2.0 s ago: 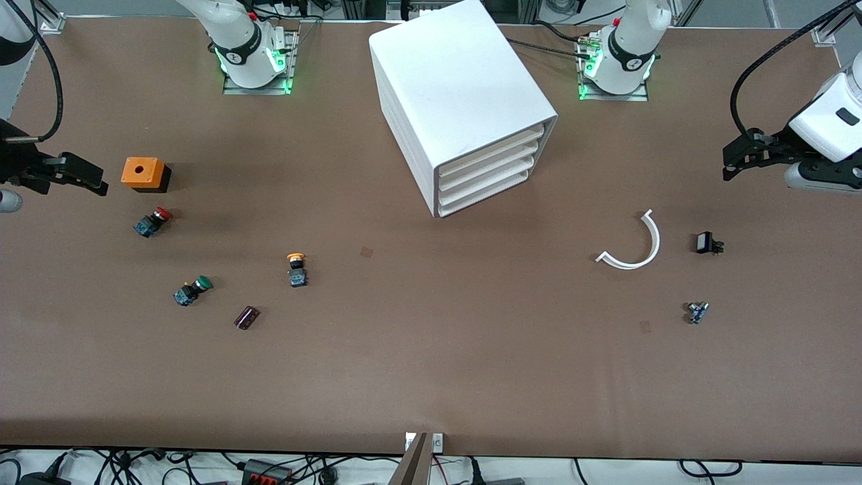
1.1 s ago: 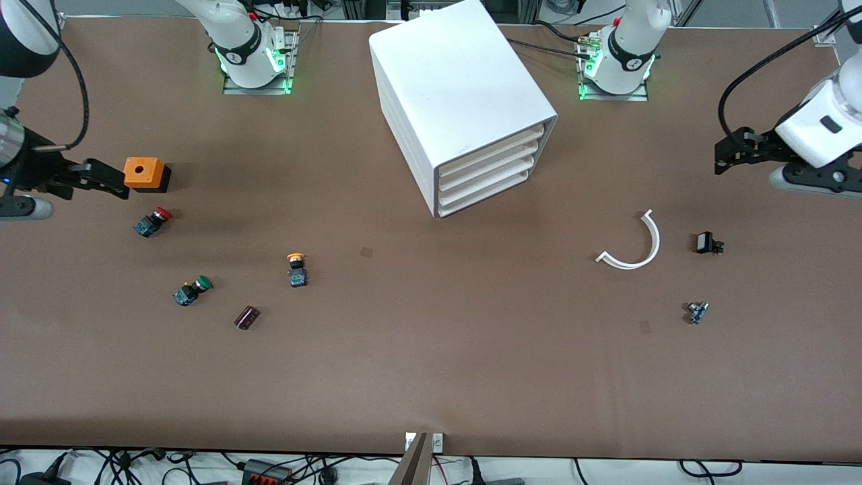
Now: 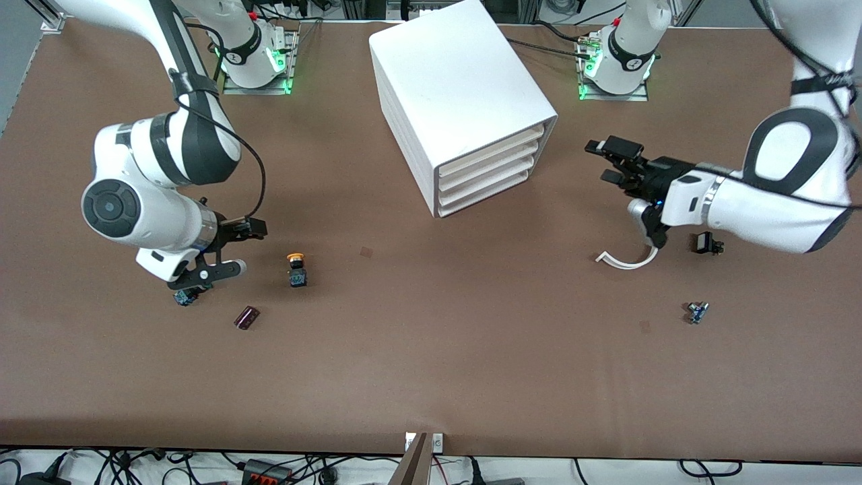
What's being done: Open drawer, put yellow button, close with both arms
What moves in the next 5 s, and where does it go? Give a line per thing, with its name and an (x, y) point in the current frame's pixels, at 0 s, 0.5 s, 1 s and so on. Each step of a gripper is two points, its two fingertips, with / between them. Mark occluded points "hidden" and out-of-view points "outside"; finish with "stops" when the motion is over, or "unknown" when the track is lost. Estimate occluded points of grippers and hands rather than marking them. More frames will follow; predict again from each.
white drawer: (490, 147) (490, 147) (490, 147) (490, 147) (490, 147) (495, 154) (502, 168) stops
robot's left gripper: (589, 146)/(603, 172) (557, 159)/(558, 180) (522, 153)/(522, 170) (508, 141)/(507, 154) (507, 143)/(506, 146) (516, 157)/(516, 161) (532, 186)/(532, 189) (535, 191)/(535, 198) (552, 190)/(558, 206) (584, 197)/(610, 209) (626, 213)/(668, 215)
robot's right gripper: (215, 245)/(257, 235) (238, 254)/(277, 244) (255, 259)/(292, 249) (268, 268)/(304, 258) (274, 271)/(309, 261) (281, 269)/(315, 259) (280, 272)/(314, 262) (282, 274)/(314, 265) (285, 276)/(311, 269) (290, 281)/(305, 277) (278, 286)/(295, 281)

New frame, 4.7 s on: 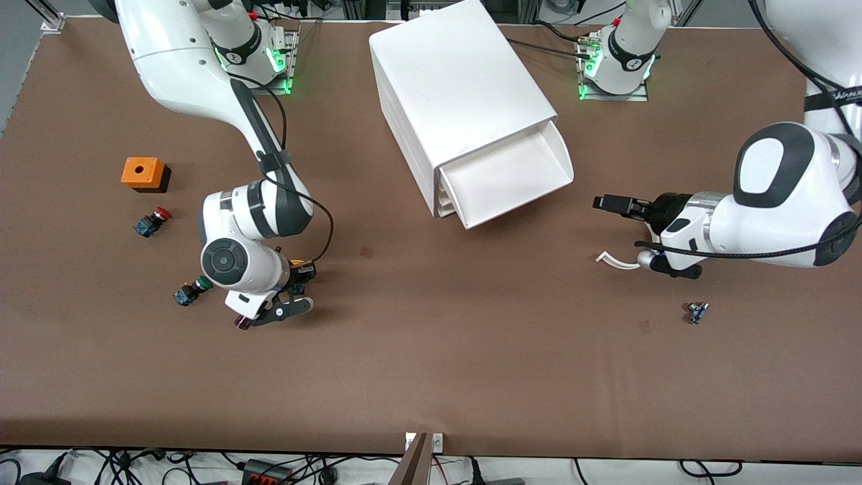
yellow push button: (296, 275) (314, 267) (332, 260) (413, 219) (467, 199) (490, 185) (500, 173) (497, 167) stops
robot's left gripper: (596, 203)/(628, 211) (641, 215)/(686, 216) (650, 214)/(696, 214) (650, 212)/(696, 212) (650, 212)/(696, 211) (651, 211)/(697, 211) (651, 211)/(697, 211) (651, 211)/(697, 211) (651, 211)/(698, 211) (651, 212)/(697, 210) (619, 229)/(664, 223)
robot's right gripper: (288, 283)/(304, 279) (276, 287)/(294, 281) (322, 264)/(342, 254) (402, 225)/(421, 214) (457, 205)/(475, 195) (487, 188)/(504, 179) (487, 179)/(503, 171) (488, 173)/(504, 165) (479, 178)/(511, 161) (443, 194)/(486, 177) (327, 235)/(377, 230)

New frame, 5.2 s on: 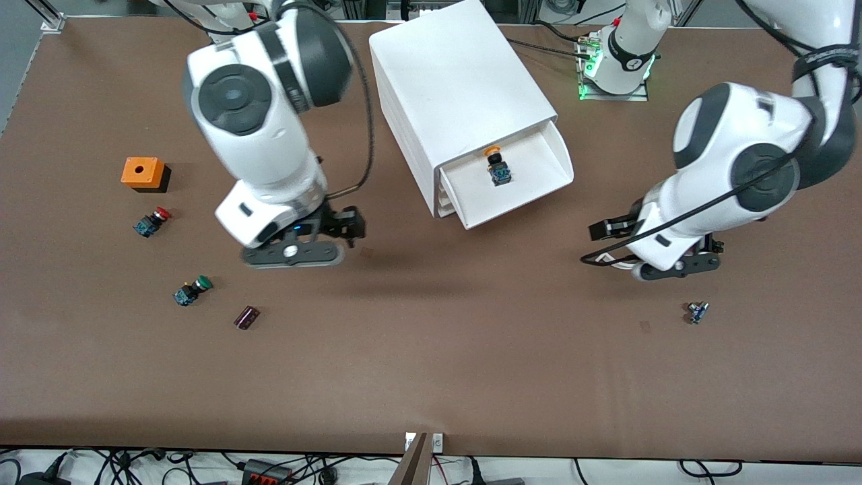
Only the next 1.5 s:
robot's left gripper: (595, 235)/(639, 228) (548, 248)/(589, 238) (524, 238)/(563, 226) (505, 221)/(543, 209)
robot's right gripper: (296, 246)/(348, 244) (194, 262)/(246, 266) (84, 247)/(133, 256) (18, 216)/(72, 220)

